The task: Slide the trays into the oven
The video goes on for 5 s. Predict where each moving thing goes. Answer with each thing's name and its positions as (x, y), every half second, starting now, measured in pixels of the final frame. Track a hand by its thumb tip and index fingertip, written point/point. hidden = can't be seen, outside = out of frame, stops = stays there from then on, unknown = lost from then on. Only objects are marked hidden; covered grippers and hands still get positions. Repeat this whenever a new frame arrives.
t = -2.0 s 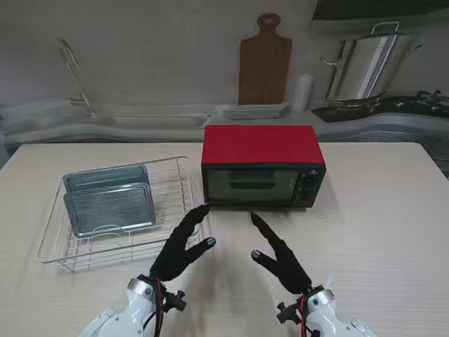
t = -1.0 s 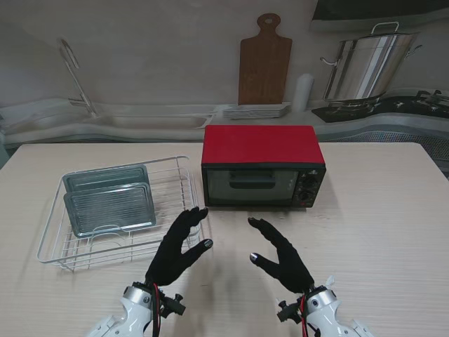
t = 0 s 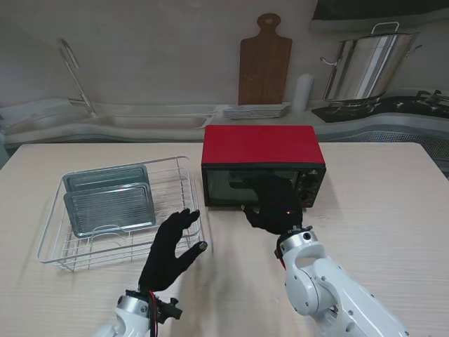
glass oven door: (251, 187) (251, 187) (252, 188) (252, 199) (253, 209) (252, 216) (252, 223) (252, 227) stops
left robot hand: (205, 245)/(199, 212) (204, 246)/(198, 212) (204, 246)/(198, 212) (205, 247)/(198, 213) (205, 248)/(198, 213) (206, 248)/(199, 213) (206, 248)/(200, 213) (206, 248)/(200, 214) (207, 248)/(201, 214) (208, 246)/(202, 213) (161, 227)/(153, 196)
right robot hand: (243, 207)/(243, 181) (244, 206)/(245, 178) (246, 209)/(247, 183) (249, 230)/(249, 202) (252, 252)/(252, 222) (253, 264)/(252, 233) (253, 275)/(252, 246) (254, 280)/(252, 251) (252, 268)/(251, 238) (252, 244)/(251, 215) (251, 248)/(250, 218)

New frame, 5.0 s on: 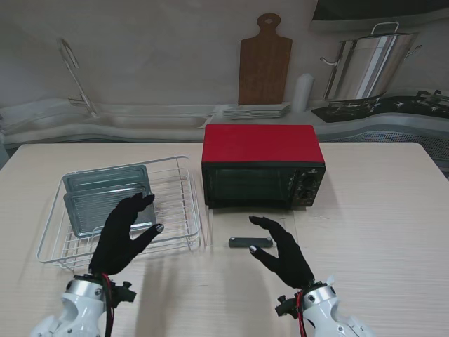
ribbed metal tray: (110, 209) (110, 209) (110, 209) (110, 209) (110, 210) (108, 211) (109, 212) (108, 212) (111, 205) (144, 200) (183, 211)
left robot hand: (161, 227)/(153, 196) (116, 197)/(108, 172) (86, 184)/(75, 168) (85, 190)/(78, 179) (86, 199)/(83, 189) (80, 208)/(84, 192) (82, 208)/(88, 193) (79, 208)/(86, 195) (77, 199)/(86, 185) (106, 193)/(116, 179) (144, 198)/(154, 186)
right robot hand: (251, 248)/(250, 218) (254, 247)/(253, 217) (255, 245)/(255, 216) (255, 245)/(254, 216) (254, 246)/(253, 217) (253, 246)/(253, 217) (253, 246)/(253, 217) (253, 246)/(253, 217) (254, 246)/(253, 217) (253, 244)/(252, 213) (243, 241)/(246, 206)

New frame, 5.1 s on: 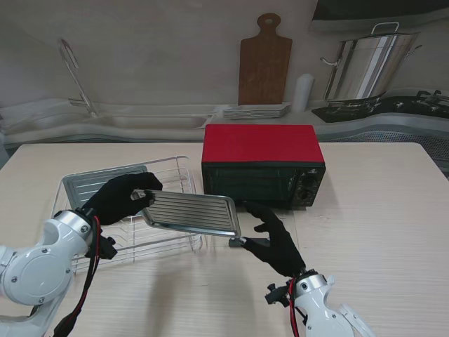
ribbed metal tray: (189, 213) (200, 218) (208, 221) (211, 223) (213, 222) (220, 216) (231, 212) (243, 208) (249, 205) stops
left robot hand: (151, 199)/(161, 187) (164, 202)/(174, 191) (173, 204)/(183, 193) (177, 206)/(187, 194) (181, 210)/(190, 194) (178, 207)/(183, 175) (182, 214)/(186, 180) (187, 222)/(190, 187) (190, 223)/(192, 187) (195, 222)/(199, 188) (204, 230)/(210, 197)
right robot hand: (241, 241)/(245, 204) (235, 242)/(238, 214) (234, 239)/(237, 226) (235, 237)/(237, 229) (238, 232)/(240, 228) (244, 229)/(246, 225) (254, 224)/(255, 223) (265, 219)/(265, 220) (270, 216)/(269, 218) stops

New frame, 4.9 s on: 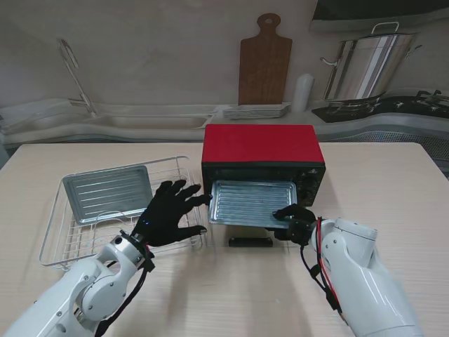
left robot hand: (205, 231)/(210, 198) (202, 227)/(207, 194) (199, 223)/(203, 190) stops

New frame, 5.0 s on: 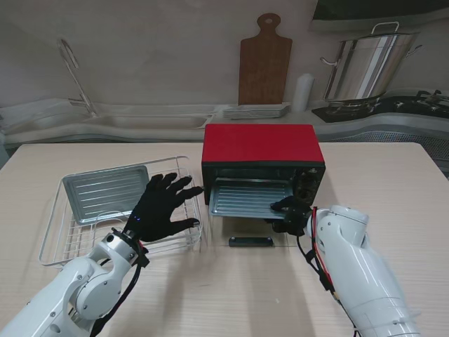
right robot hand: (272, 206)/(269, 209) (271, 202)/(269, 206) (271, 199)/(268, 204) (271, 194)/(265, 203) (272, 191)/(259, 206) (275, 191)/(259, 209) (279, 192)/(262, 210) (285, 194)/(267, 212) (291, 199)/(276, 214) (301, 204)/(293, 214) (305, 204)/(300, 209)

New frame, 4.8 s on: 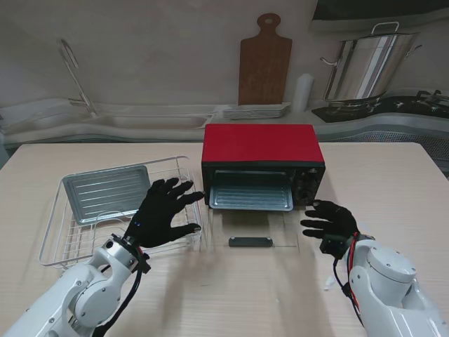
ribbed metal tray: (251, 191) (251, 191) (251, 191) (251, 191) (251, 188) (251, 179) hidden hidden hidden hidden hidden
left robot hand: (199, 228)/(203, 194) (198, 229)/(203, 196) (197, 229)/(202, 195) (196, 228)/(201, 194) (195, 227)/(200, 194) (195, 228)/(199, 194) (193, 228)/(197, 194) (192, 227)/(196, 194) (191, 227)/(195, 194) (188, 226)/(190, 193) (178, 220)/(178, 187)
right robot hand: (311, 204)/(306, 213) (293, 206)/(288, 202) (264, 219)/(259, 205) (242, 234)/(238, 217) (239, 230)/(235, 213) (238, 218)/(240, 199) (235, 207)/(239, 187) (233, 200)/(237, 180) (233, 198)/(237, 178) (231, 207)/(234, 187) (230, 228)/(233, 201)

